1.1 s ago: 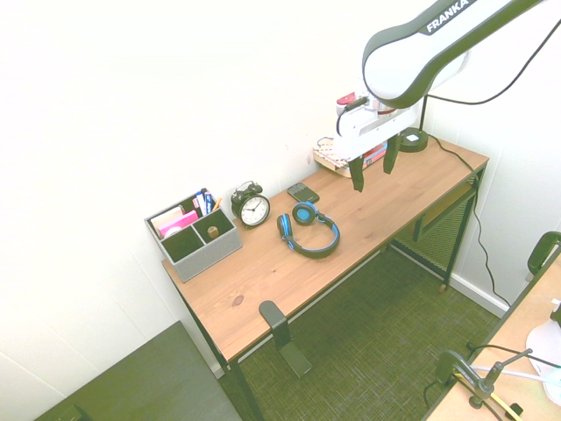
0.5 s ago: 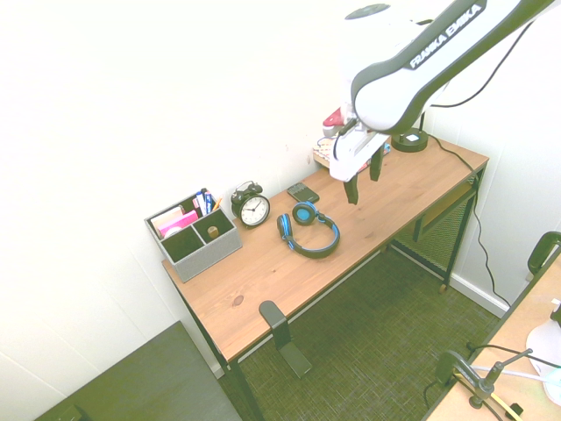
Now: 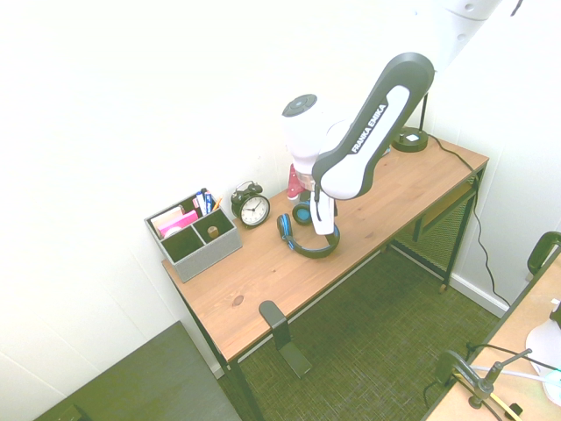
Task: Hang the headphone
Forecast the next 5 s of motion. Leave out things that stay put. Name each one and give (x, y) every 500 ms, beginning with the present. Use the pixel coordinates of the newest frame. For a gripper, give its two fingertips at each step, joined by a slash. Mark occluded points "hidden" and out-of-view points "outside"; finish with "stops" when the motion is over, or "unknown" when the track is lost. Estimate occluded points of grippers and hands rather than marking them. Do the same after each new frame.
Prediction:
black and blue headphones: (309, 231) (309, 231) (309, 231) (310, 231) (311, 231) (317, 228) (318, 218) (333, 313) (321, 357) (317, 354) (315, 357)
robot gripper: (332, 245)/(335, 216) (337, 260)/(333, 231) (335, 264)/(330, 236) (330, 262)/(326, 242) (324, 258)/(322, 249) (317, 256)/(319, 251) (301, 253)/(306, 249) (300, 347)/(305, 342) (287, 386)/(293, 382) (284, 377)/(289, 373) (281, 368)/(298, 355)

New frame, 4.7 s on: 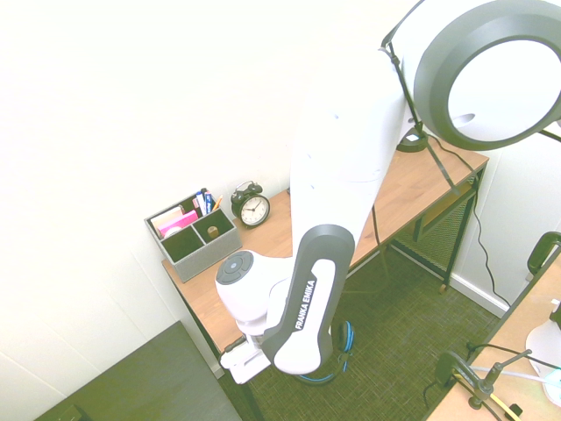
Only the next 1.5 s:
black and blue headphones: (318, 349) (313, 364) (299, 355) (300, 368)
robot gripper: (286, 369)/(291, 365) (277, 367)/(305, 346) (259, 343)/(295, 317) (300, 277)/(331, 249)

